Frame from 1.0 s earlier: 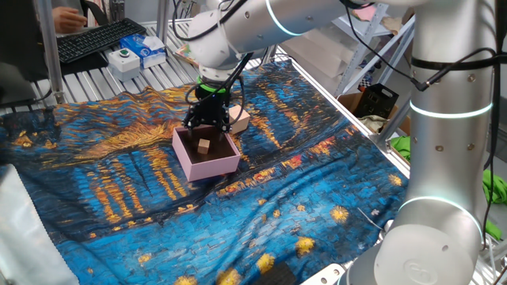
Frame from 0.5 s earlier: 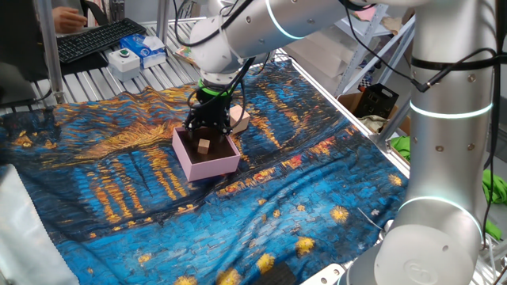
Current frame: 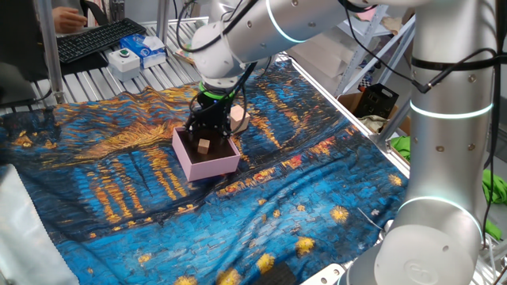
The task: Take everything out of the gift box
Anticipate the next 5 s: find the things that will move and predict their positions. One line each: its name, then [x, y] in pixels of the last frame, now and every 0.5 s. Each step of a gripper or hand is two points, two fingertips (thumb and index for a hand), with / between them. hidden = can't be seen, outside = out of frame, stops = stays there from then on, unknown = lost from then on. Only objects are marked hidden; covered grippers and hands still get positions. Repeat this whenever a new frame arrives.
small wooden cube: [204, 146] [204, 146] [204, 146] [204, 145] [205, 145] [207, 143] [210, 140] [214, 134] [218, 125] [222, 113] [226, 106]
gripper: [193, 140]/[218, 143] [193, 141]/[219, 144] [194, 142]/[217, 144] [197, 143]/[214, 145] [201, 144]/[210, 145] [203, 142]/[211, 143] [206, 139]/[214, 139] [210, 133]/[218, 133] [215, 122]/[224, 121] [219, 112]/[226, 111] [225, 105]/[232, 103]

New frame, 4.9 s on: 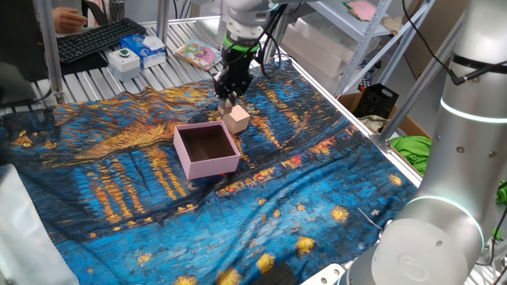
small wooden cube: [225, 107] [230, 104] [233, 104] [234, 105] stops
human hand: [83, 19]/[87, 21] [83, 19]/[87, 21] [83, 19]/[87, 21] [83, 19]/[87, 21] [83, 19]/[87, 21] [83, 19]/[87, 21] [83, 19]/[87, 21] [83, 19]/[87, 21] [84, 18]/[87, 21] [86, 11]/[93, 16] [109, 13]/[119, 15]
gripper: [225, 105]/[232, 103] [230, 103]/[236, 101] [234, 103]/[239, 100] [235, 105]/[241, 103] [234, 107]/[240, 104] [234, 108]/[240, 106] [233, 109]/[240, 106] [230, 109]/[244, 104] stops

